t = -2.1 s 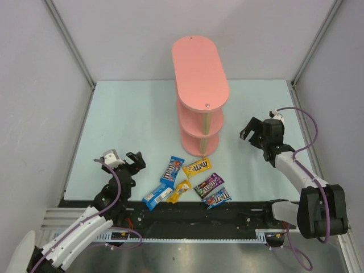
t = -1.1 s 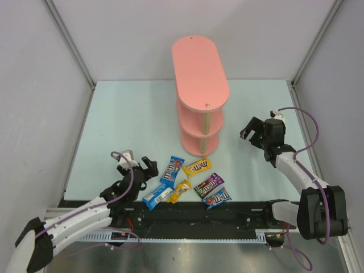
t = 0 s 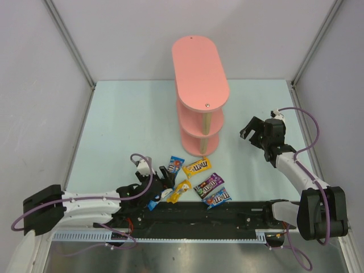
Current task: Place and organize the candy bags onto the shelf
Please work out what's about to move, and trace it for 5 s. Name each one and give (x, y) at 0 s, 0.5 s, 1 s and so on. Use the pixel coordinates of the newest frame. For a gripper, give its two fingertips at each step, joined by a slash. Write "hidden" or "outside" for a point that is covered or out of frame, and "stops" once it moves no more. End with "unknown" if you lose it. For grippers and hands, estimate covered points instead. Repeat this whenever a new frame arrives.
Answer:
blue M&M's bag: (172, 171) (174, 172) (174, 170) (180, 169) (196, 158) (202, 124) (207, 93) (201, 84) stops
robot's left gripper: (158, 177)/(175, 174) (167, 178)/(172, 177) (172, 173)/(172, 173) (175, 178)/(175, 178) (186, 168)/(186, 168) (193, 139)/(193, 139) (194, 93)/(194, 93) (186, 84)/(186, 84) (188, 84)/(188, 84) (183, 67)/(191, 85) (145, 93)/(164, 104)

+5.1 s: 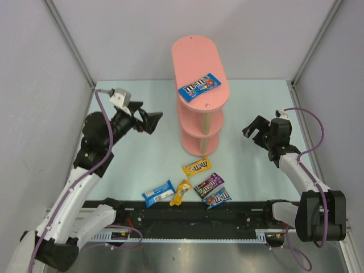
flat yellow M&M's bag: (197, 167) (197, 167) (197, 167) (198, 168) (203, 168) (203, 159) (203, 151) (204, 146) (193, 140) (186, 124) (187, 112)
robot's left gripper: (144, 102)/(162, 112) (156, 158)/(173, 160) (170, 166)/(184, 167) (185, 167)/(195, 168) (194, 171)/(194, 171) (196, 160)/(196, 160) (196, 163)/(196, 163) (195, 146)/(195, 146) (178, 139)/(178, 139) (173, 124)/(173, 124) (177, 111)/(177, 111)

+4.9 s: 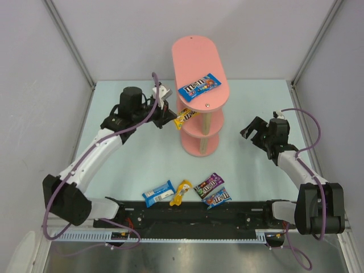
flat yellow M&M's bag: (187, 117) (190, 97) stops
purple M&M's bag: (209, 185) (209, 185) (209, 185) (209, 185) (209, 185) (209, 185) (208, 186) (207, 186) (216, 170) (220, 144) (219, 126)
robot's left gripper: (177, 116)/(177, 116) (180, 93)/(180, 93) (170, 93)/(179, 99) (146, 125)/(161, 125) (140, 142)/(155, 139) (141, 148)/(155, 145) (142, 151)/(156, 148) stops
robot's right gripper: (242, 132)/(256, 141) (243, 132)/(257, 141) (243, 132)/(256, 141) (238, 134)/(252, 143) (218, 162)/(232, 163) (212, 176)/(224, 174) (211, 177)/(221, 176) (216, 181)/(217, 181) (225, 168)/(225, 168) (236, 137)/(236, 137) (229, 121)/(229, 121)

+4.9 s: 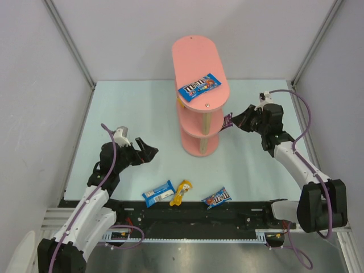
purple M&M's bag: (221, 125) (213, 131) hidden hidden hidden hidden hidden hidden hidden hidden hidden
robot's right gripper: (231, 119)/(231, 119) (224, 123)/(224, 123) (221, 124)/(221, 124) (213, 120)/(213, 120) (210, 119)/(217, 124) (226, 123)/(236, 128) (214, 159)/(225, 159) (194, 186)/(202, 183) (188, 184)/(196, 183) (184, 185)/(190, 184) (186, 187)/(186, 187)

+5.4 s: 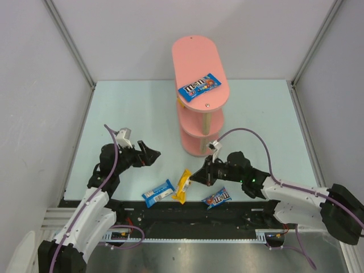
crumpled yellow M&M's bag: (183, 187) (191, 177) (193, 172) (196, 173) (198, 172) (197, 172) (194, 173) (192, 175) stops
robot's left gripper: (146, 153)/(159, 153) (147, 154)/(160, 153) (142, 141)/(156, 152) (162, 151)/(174, 171) (180, 164)/(189, 186) (187, 172)/(193, 188) (186, 170)/(194, 189) (190, 168)/(198, 187) (191, 170)/(197, 185) (192, 174)/(194, 180) (191, 175)/(193, 179)
robot's right gripper: (190, 177)/(190, 177) (200, 171)/(200, 171) (201, 165)/(201, 165) (206, 167)/(206, 167) (210, 163)/(210, 163) (208, 166)/(208, 166) (204, 166)/(204, 166) (199, 171)/(199, 171) (198, 171)/(198, 171) (197, 171)/(197, 171) (196, 168)/(199, 172)

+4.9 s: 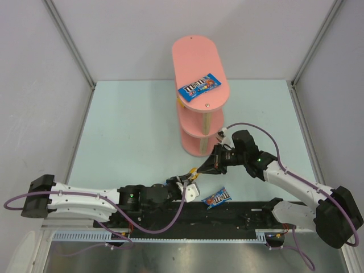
crumpled yellow M&M's bag: (191, 176) (188, 177) (192, 177) (200, 185) (199, 182) (197, 175) (196, 172) (196, 172) (196, 173) (197, 176) (196, 176)
robot's left gripper: (192, 175)/(193, 179) (190, 175)/(193, 179) (191, 177)/(193, 179) (201, 190)/(202, 192) (201, 176)/(201, 177) (201, 171)/(201, 172) (200, 169)/(200, 170) (194, 166)/(195, 171) (195, 168)/(195, 169) (194, 171)/(194, 171) (192, 171)/(192, 171)
robot's right gripper: (197, 171)/(197, 171) (199, 160)/(206, 166) (204, 162)/(211, 162) (201, 167)/(206, 165) (202, 170)/(207, 167) (200, 170)/(203, 168) (201, 168)/(201, 168) (201, 168)/(201, 167) (202, 167)/(202, 167) (204, 164)/(205, 164) (208, 164)/(208, 164)

